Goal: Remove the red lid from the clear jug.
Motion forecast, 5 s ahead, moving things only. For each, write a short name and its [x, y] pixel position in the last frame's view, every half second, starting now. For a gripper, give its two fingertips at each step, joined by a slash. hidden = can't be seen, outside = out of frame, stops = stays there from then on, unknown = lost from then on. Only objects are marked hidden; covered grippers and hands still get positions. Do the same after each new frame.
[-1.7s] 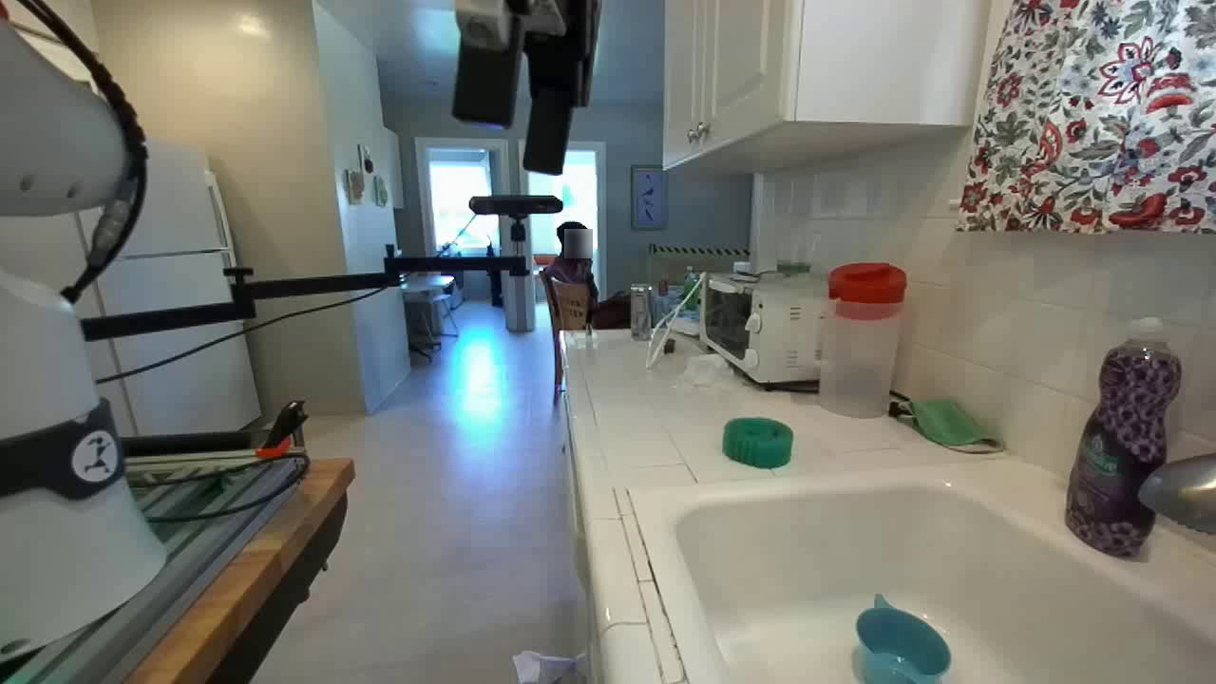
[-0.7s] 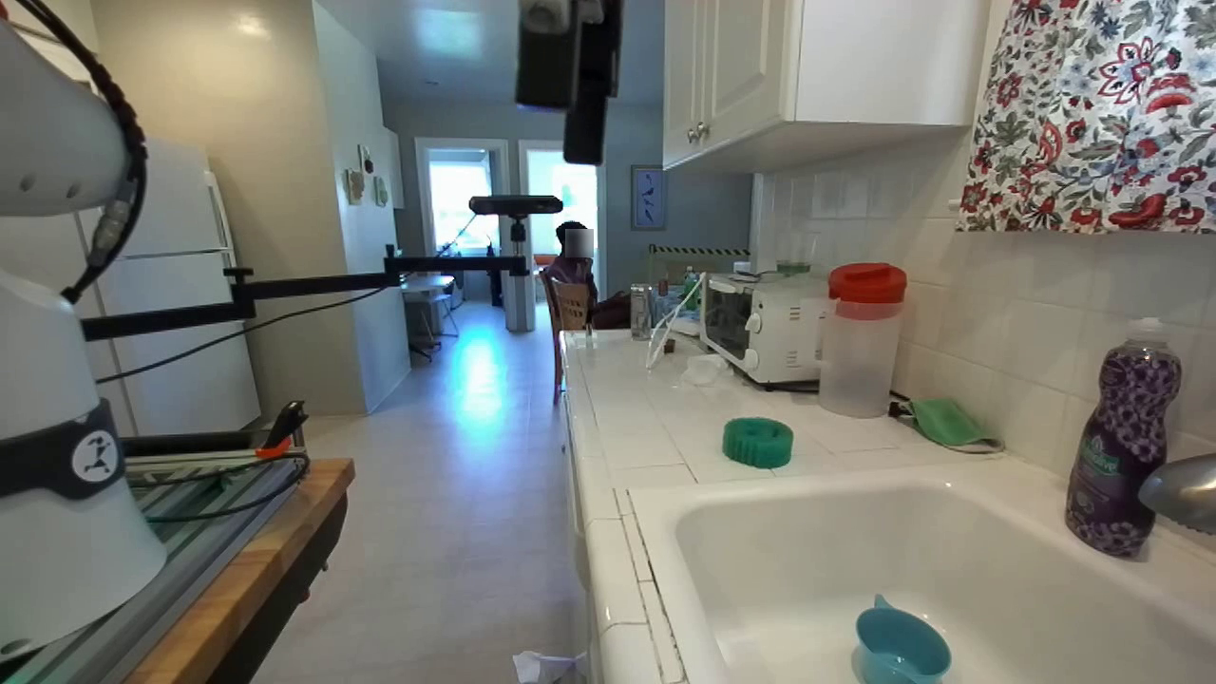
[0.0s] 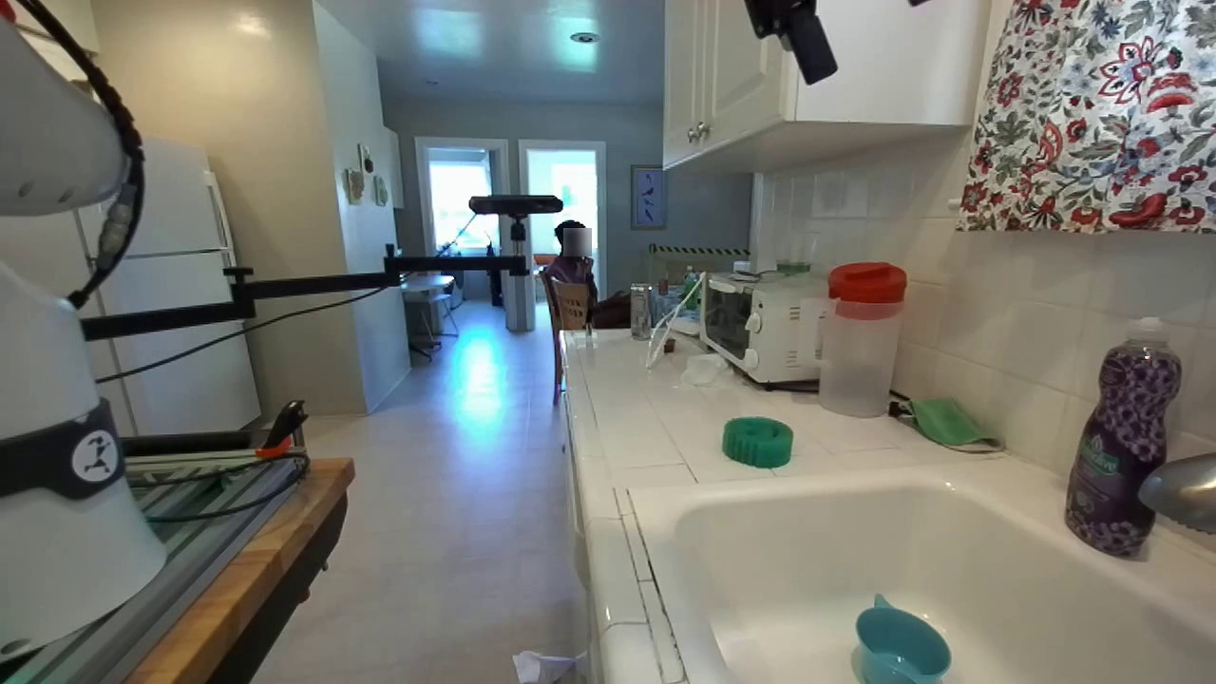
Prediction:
gripper: outside/[828, 75] [944, 44]/[845, 81] [973, 57]/[868, 81] [961, 75]/[859, 92] [980, 146]/[873, 145] [925, 215]/[842, 205] [915, 218]/[839, 206] [914, 218]/[838, 206] [903, 208]/[834, 195] [895, 213]/[833, 195] [895, 229]/[837, 209]

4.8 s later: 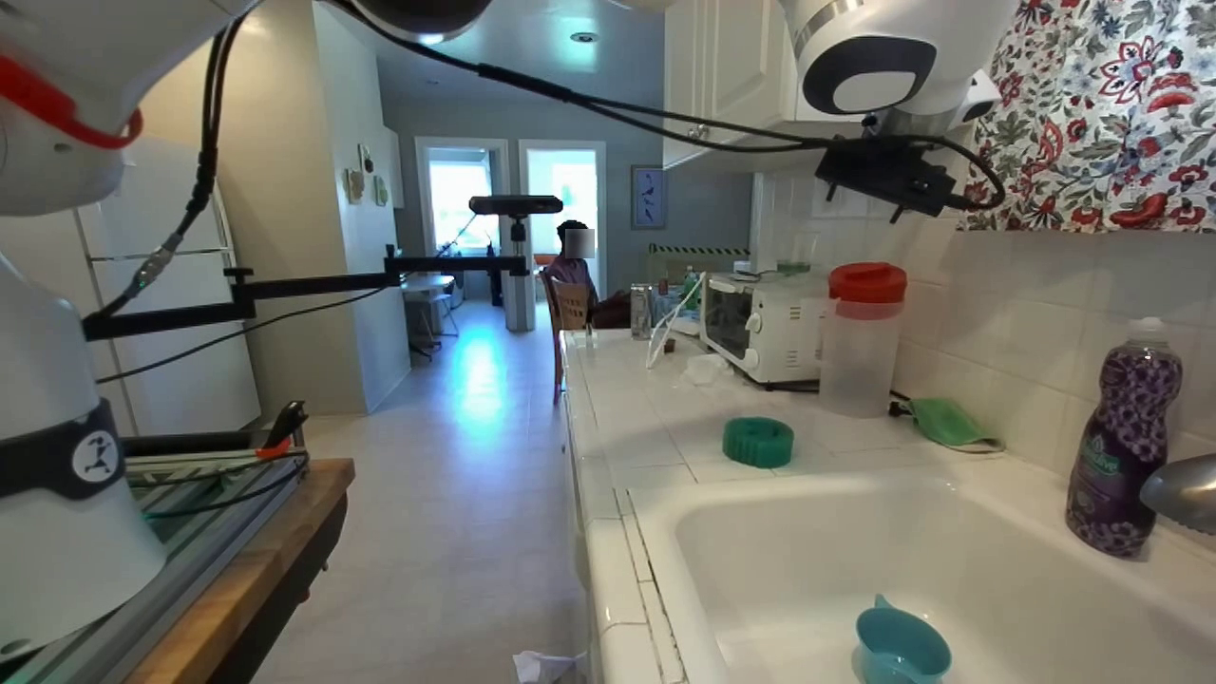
gripper: [892, 221]/[833, 202] [894, 236]/[836, 216] [879, 244]/[824, 223] [892, 240]/[836, 221] [890, 255]/[837, 237] [885, 266]/[832, 249] [868, 272]/[816, 257] stops

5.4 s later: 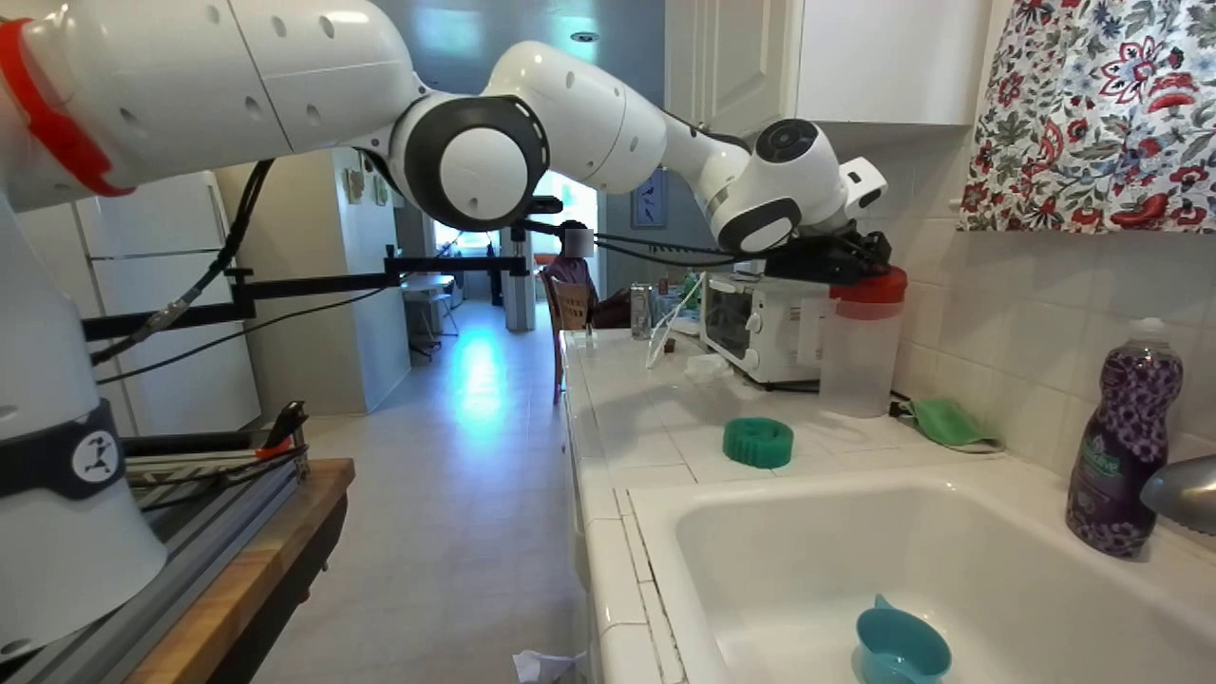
red lid: [866, 287] [866, 287] [864, 287] [865, 280] [874, 253] [907, 250] [893, 274] [899, 301] [890, 353] [878, 400] [861, 420]
gripper: [871, 268]/[820, 265] [882, 264]/[832, 263] [866, 277]/[842, 275] [862, 273]/[846, 272] [870, 238]/[854, 239] [895, 234]/[880, 234] [879, 255]/[867, 252] [886, 275]/[877, 269] [877, 331]/[872, 321] [869, 376]/[864, 366] [851, 399]/[845, 389]

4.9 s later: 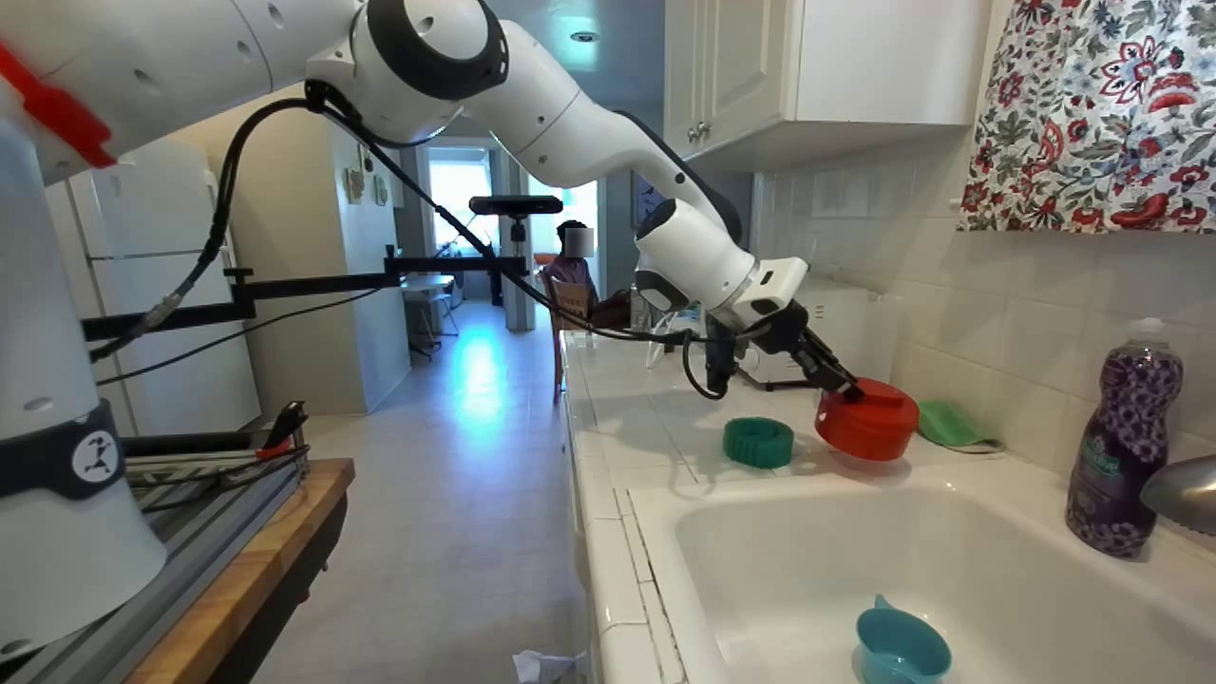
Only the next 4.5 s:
red lid: [866, 418] [845, 427] [838, 432] stops
gripper: [858, 393]/[852, 383] [841, 401]/[833, 392] [842, 385]/[818, 364] [854, 314]/[827, 287] [852, 335]/[839, 298] [847, 349]/[850, 305] [842, 347]/[846, 302] [911, 366]/[922, 312] [869, 380]/[901, 326] [804, 402]/[864, 353]

